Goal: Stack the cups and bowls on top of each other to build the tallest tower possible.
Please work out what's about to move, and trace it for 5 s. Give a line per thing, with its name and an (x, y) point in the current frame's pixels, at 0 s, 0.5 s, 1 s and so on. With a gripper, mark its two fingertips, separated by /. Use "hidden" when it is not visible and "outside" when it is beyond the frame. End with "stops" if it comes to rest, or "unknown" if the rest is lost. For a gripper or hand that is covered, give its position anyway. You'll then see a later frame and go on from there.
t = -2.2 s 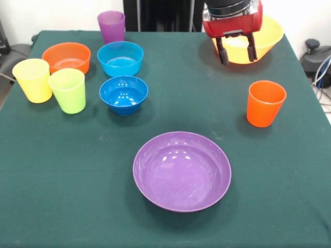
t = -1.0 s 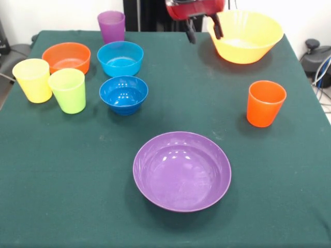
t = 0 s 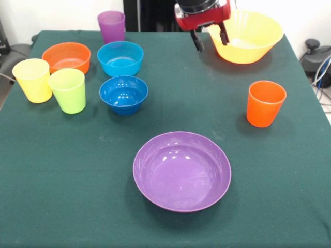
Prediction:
gripper: (225, 44)/(207, 48) (228, 50)/(211, 56) (240, 39)/(224, 45) (250, 32)/(234, 39) (255, 41)/(240, 49) (252, 48)/(237, 56) (252, 48)/(237, 56) (246, 53)/(246, 53) (248, 56)/(248, 56) (250, 57)/(248, 58) (253, 52)/(238, 60)

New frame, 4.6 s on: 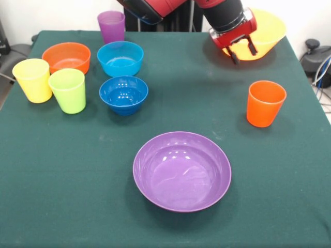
large yellow-orange bowl: (248, 34) (248, 34) (249, 34) (251, 33) (257, 31) (266, 31) (267, 37) (265, 45) (268, 60) (266, 75) (268, 81)
orange cup: (265, 103) (265, 103) (265, 103) (265, 103) (265, 103) (265, 103) (265, 103) (265, 103) (265, 107) (264, 118) (254, 138)
gripper: (252, 56)/(246, 59) (251, 51)/(236, 59) (238, 38)/(223, 45) (240, 29)/(227, 36) (238, 29)/(230, 34) (239, 37)/(239, 37) (239, 42)/(239, 42) (235, 45)/(235, 45) (237, 59)/(237, 59) (231, 73)/(231, 73) (231, 79)/(231, 79)

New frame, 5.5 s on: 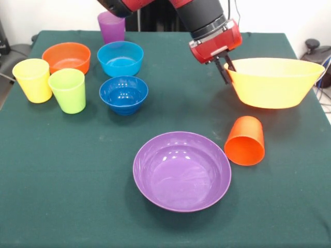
large yellow-orange bowl: (274, 82) (267, 83) (260, 81) (245, 70) (240, 58) (225, 51) (167, 68) (104, 92) (47, 105) (8, 117) (7, 135)
orange cup: (245, 141) (229, 136) (204, 125) (189, 116) (180, 111) (176, 109) hidden hidden (175, 107) stops
gripper: (234, 80)/(234, 80) (223, 77)/(223, 77) (211, 67)/(211, 67) (188, 46)/(188, 46) (175, 20)/(175, 20) outside (67, 22)/(67, 22) (30, 42)/(30, 42) outside outside outside

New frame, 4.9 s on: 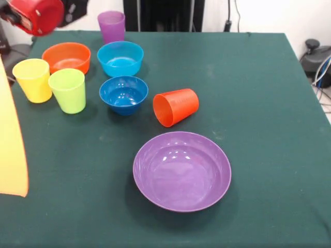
large yellow-orange bowl: (4, 137) (17, 126) (41, 130) (48, 130) (64, 126) (64, 122) (64, 116) (58, 111) (58, 107) (58, 107) (54, 110)
gripper: outside (3, 64)/(3, 64) (31, 72)/(31, 72) (44, 70)/(44, 70) (60, 71)/(60, 71) (60, 70)/(60, 70) (61, 63)/(61, 63) (57, 58)/(57, 58) (60, 53)/(60, 53) (63, 57)/(63, 57) (62, 63)/(62, 63)

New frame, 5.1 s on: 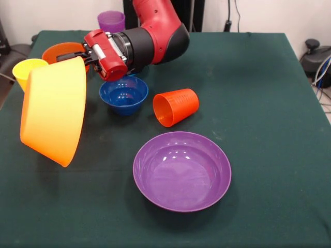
large yellow-orange bowl: (54, 110) (52, 111) (62, 116) (75, 119) (94, 117) (97, 115) (102, 118) (102, 120) (110, 120) (111, 116) (111, 113)
gripper: (62, 64)/(62, 64) (61, 65)/(61, 65) (67, 69)/(67, 69) (75, 73)/(73, 70) (84, 78)/(71, 60) (86, 71)/(74, 54) (102, 85)/(88, 70) (102, 93)/(86, 83) (114, 95)/(98, 88) (121, 92)/(104, 86) (126, 92)/(109, 88)

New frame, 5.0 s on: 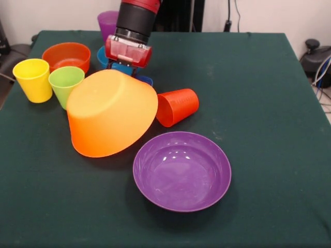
large yellow-orange bowl: (111, 113) (112, 121) (104, 127) (97, 131) (96, 131) (93, 135) (85, 142) (78, 148) (66, 160) stops
orange cup: (175, 107) (182, 112) (204, 120) (230, 125) (238, 125) (228, 125) (213, 122) (200, 119) (196, 117) stops
dark blue bowl: (129, 92) (138, 102) (142, 106) (141, 105) (141, 105) (140, 105) (138, 105) (135, 105) (135, 106) (150, 99) (157, 105)
gripper: (128, 93)/(111, 89) (136, 96)/(119, 92) (131, 90)/(115, 85) (135, 85)/(118, 80) (141, 90)/(124, 86) (141, 102)/(124, 98) (128, 112)/(111, 107) (131, 113)/(114, 109) (134, 113)/(116, 109) (128, 111)/(108, 107) (120, 109)/(99, 105)

